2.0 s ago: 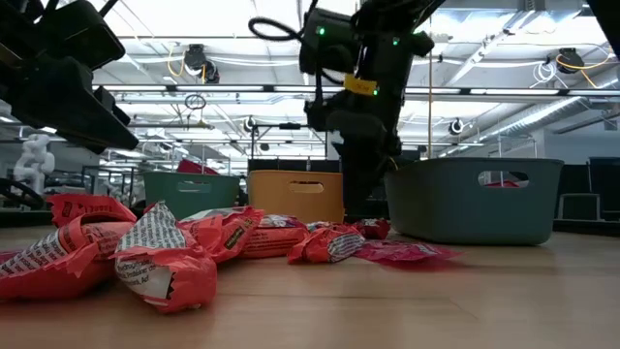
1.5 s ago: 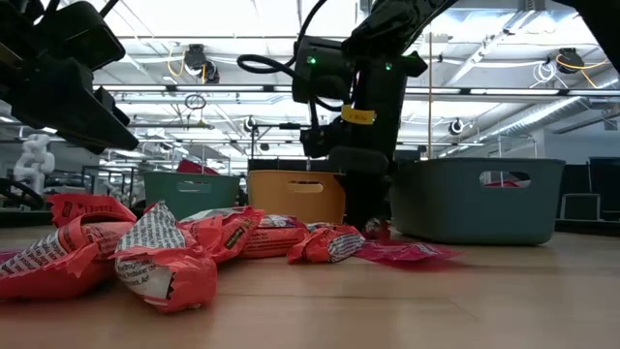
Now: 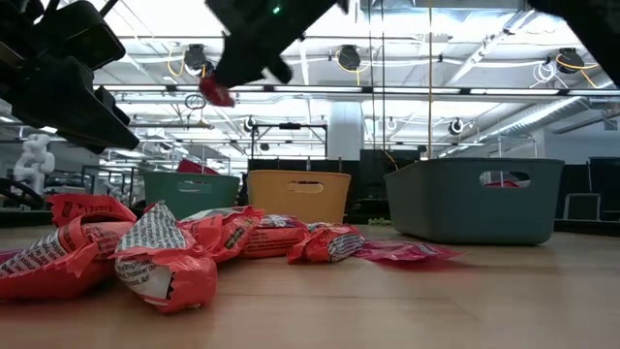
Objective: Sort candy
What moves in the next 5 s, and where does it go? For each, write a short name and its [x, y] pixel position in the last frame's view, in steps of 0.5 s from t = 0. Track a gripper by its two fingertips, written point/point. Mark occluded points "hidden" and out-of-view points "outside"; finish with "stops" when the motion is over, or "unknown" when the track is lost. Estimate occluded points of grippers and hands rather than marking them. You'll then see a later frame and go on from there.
gray plastic bin: [474, 201] [474, 201] [474, 201] [474, 201] [474, 201] [474, 201] [474, 201] [474, 201] [474, 201] [479, 201] [492, 202]
robot's right gripper: [213, 88]/[213, 88] [184, 132]/[185, 132] [184, 142]/[195, 145] [192, 141]/[208, 145] [213, 130]/[226, 134] [236, 98]/[248, 102] [288, 83]/[297, 82] [342, 56]/[345, 51] [374, 63]/[373, 81] [417, 148]/[421, 162] [394, 162]/[392, 175]

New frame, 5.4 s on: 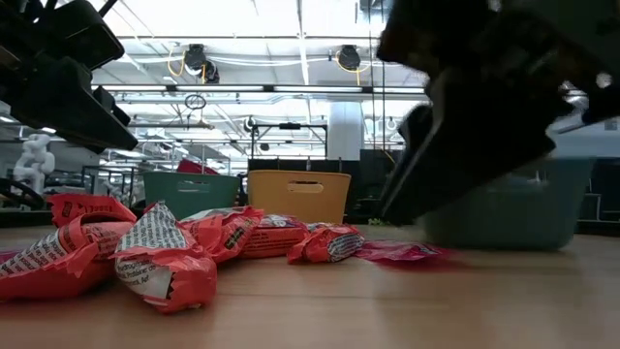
gray plastic bin: [502, 203] [501, 199] [501, 200] [509, 199] [511, 200] [511, 200] [503, 200] [471, 201] [454, 195] [458, 194] [461, 202]
robot's right gripper: [387, 217]/[379, 216] [407, 205]/[396, 197] [401, 227]/[400, 221] [428, 209]/[420, 203] [480, 102]/[477, 110] [572, 144]/[562, 139] [541, 180]/[536, 175] [507, 182]/[507, 182] [485, 171]/[485, 171] [495, 169]/[490, 169] [481, 141]/[471, 145]

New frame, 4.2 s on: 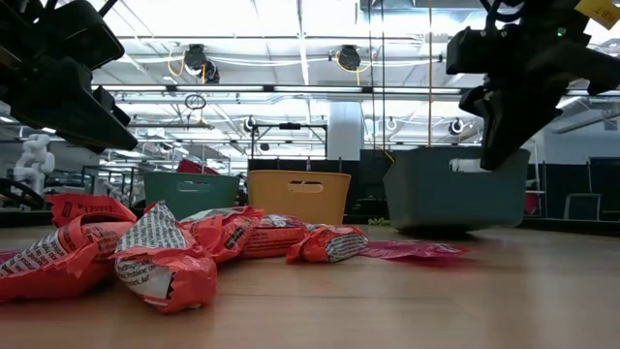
gray plastic bin: [456, 190] [459, 197] stops
flat pink candy packet: [414, 250] [414, 250] [414, 250] [414, 250] [414, 250] [414, 250] [414, 250] [414, 250] [404, 248] [376, 228] [340, 195]
robot's right gripper: [486, 168]/[486, 168] [494, 161]/[485, 162] [437, 103]/[431, 114] [364, 1]/[364, 27] [359, 11]/[360, 41] [353, 14]/[361, 55] [381, 89]/[390, 113] [424, 203]/[441, 202] [409, 286]/[430, 271] [449, 171]/[450, 172] [345, 90]/[345, 90]

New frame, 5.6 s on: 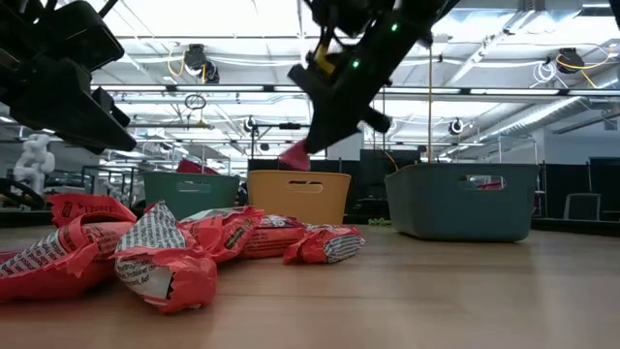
small red candy packet: [277, 227] [277, 227] [277, 227] [277, 227] [277, 227] [271, 210] [249, 114] [227, 60] [203, 104] hidden hidden
robot's right gripper: [308, 151]/[311, 151] [296, 136]/[311, 144] [315, 121]/[329, 134] [317, 118]/[326, 133] [274, 168]/[281, 175] [261, 246]/[268, 241] [258, 145]/[259, 147] [238, 57]/[239, 58] [202, 105]/[205, 106] [194, 147]/[207, 152] [210, 108]/[228, 117]

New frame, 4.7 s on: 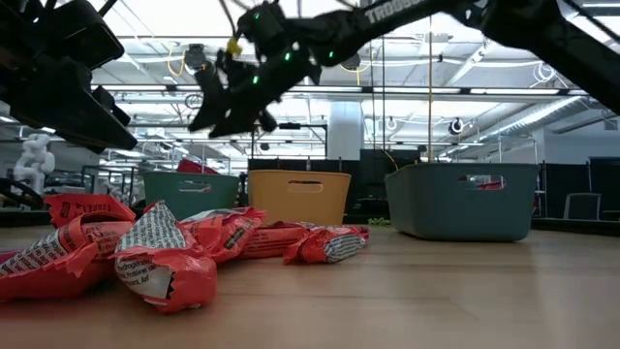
orange wrapped candy: [325, 244] [325, 244] [325, 244] [325, 244] [323, 244] [302, 245] [291, 170] [363, 107] [430, 134] hidden hidden
robot's right gripper: [193, 129]/[210, 136] [226, 97]/[242, 107] [281, 109]/[291, 118] [332, 150]/[331, 158] [339, 221]/[331, 217] [330, 257]/[325, 250] [315, 180]/[314, 180] [394, 95]/[394, 95] [453, 150]/[454, 150] [461, 168]/[466, 169] [476, 172]/[481, 176]

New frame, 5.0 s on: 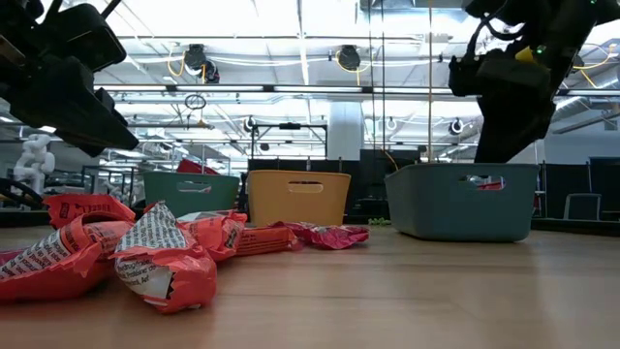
orange candy packet: [91, 217] [91, 217] [91, 217] [91, 217] [97, 209] [104, 199] [111, 188] [226, 135] [369, 71] [424, 105] hidden
robot's left gripper: [133, 144]/[131, 142] [134, 149]/[132, 145] [146, 155]/[138, 141] [147, 104]/[136, 88] [153, 129]/[136, 120] [106, 235]/[81, 246] [108, 207]/[107, 207] [256, 93]/[256, 93] [371, 51]/[371, 51] [422, 95]/[422, 95] [424, 124]/[430, 123]
robot's right gripper: [476, 172]/[481, 176] [485, 94]/[485, 111] [507, 48]/[502, 74] [525, 70]/[519, 93] [515, 88]/[510, 108] [515, 87]/[510, 107] [515, 85]/[509, 106] [515, 85]/[509, 105] [521, 88]/[513, 108] stops

